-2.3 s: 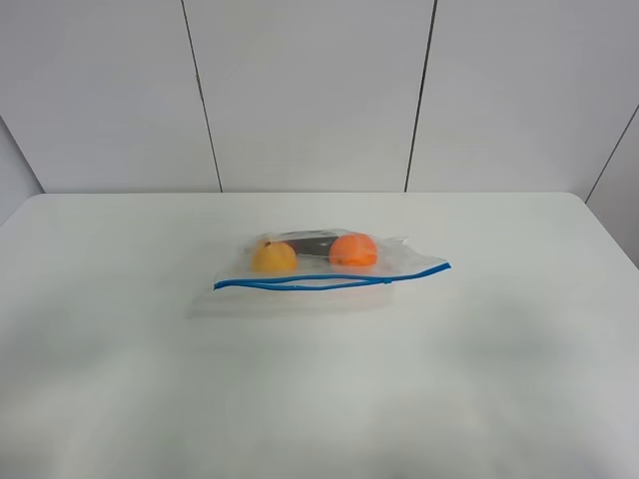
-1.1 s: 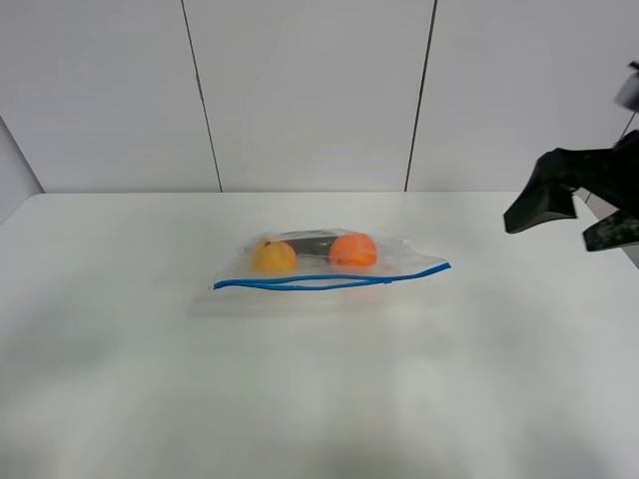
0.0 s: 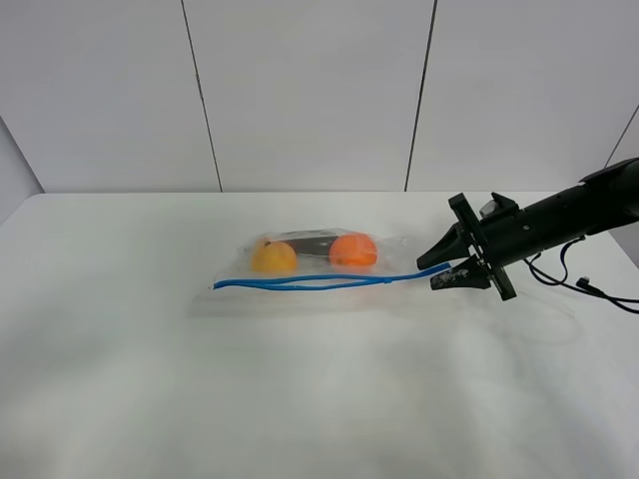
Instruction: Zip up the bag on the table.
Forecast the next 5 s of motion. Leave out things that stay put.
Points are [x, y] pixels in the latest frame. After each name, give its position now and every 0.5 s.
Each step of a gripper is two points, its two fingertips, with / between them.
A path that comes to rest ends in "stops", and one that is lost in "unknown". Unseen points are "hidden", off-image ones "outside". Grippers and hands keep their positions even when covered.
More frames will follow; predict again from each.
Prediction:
clear zip bag with blue seal and fruit inside: [326, 261] [325, 262] [324, 262] [313, 259] [308, 257] stops
left gripper: outside outside outside outside outside outside outside [74, 209]/[48, 197] [241, 240]/[218, 218] [359, 282]/[342, 248] [367, 289]/[358, 260]
right gripper: [417, 265]/[431, 285] [420, 267]/[428, 280] [421, 267]/[425, 276] [405, 261]/[409, 270] [396, 259]/[399, 269] [396, 259]/[399, 269] [395, 258]/[399, 268] stops

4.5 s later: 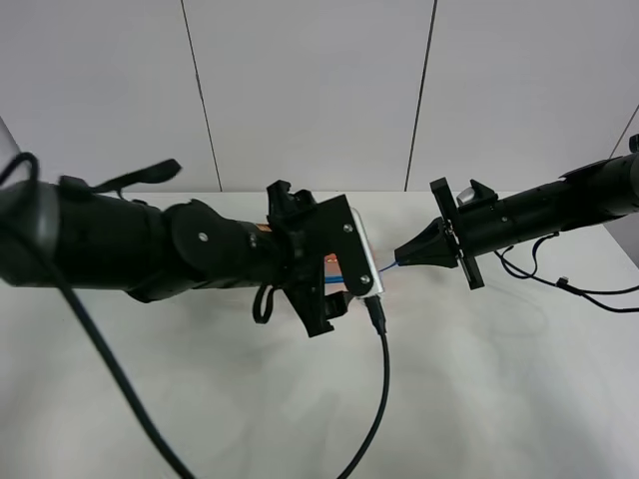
clear zip bag with blue seal and fruit inside: [308, 257] [308, 257] [308, 257] [308, 257] [308, 257] [308, 257] [307, 254] [312, 246] stops
left gripper: [363, 283]/[346, 249] [367, 289]/[359, 260] [367, 286]/[359, 264] [365, 282]/[362, 270] [364, 277]/[362, 272] [363, 275]/[362, 271] [358, 270]/[358, 266] [308, 245]/[307, 241] [259, 235]/[258, 231] [226, 230]/[224, 224] [217, 238]/[202, 216]

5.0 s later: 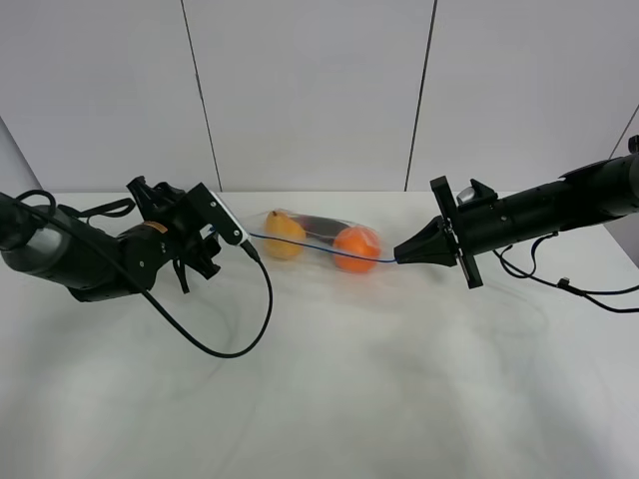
left gripper: [217, 238]/[202, 216] [185, 249]/[161, 227] [189, 263]/[164, 251] [159, 267]/[109, 265] [121, 281]/[47, 287] [38, 381]/[7, 386] outside outside outside outside outside
right gripper: [393, 251]/[397, 262] [393, 251]/[397, 262] [393, 251]/[397, 262] [393, 251]/[397, 262] [393, 251]/[397, 262] [393, 251]/[397, 262] [393, 251]/[397, 262] [409, 250]/[427, 262] [433, 248]/[471, 260] [467, 264]/[521, 276] [529, 324]/[590, 336]

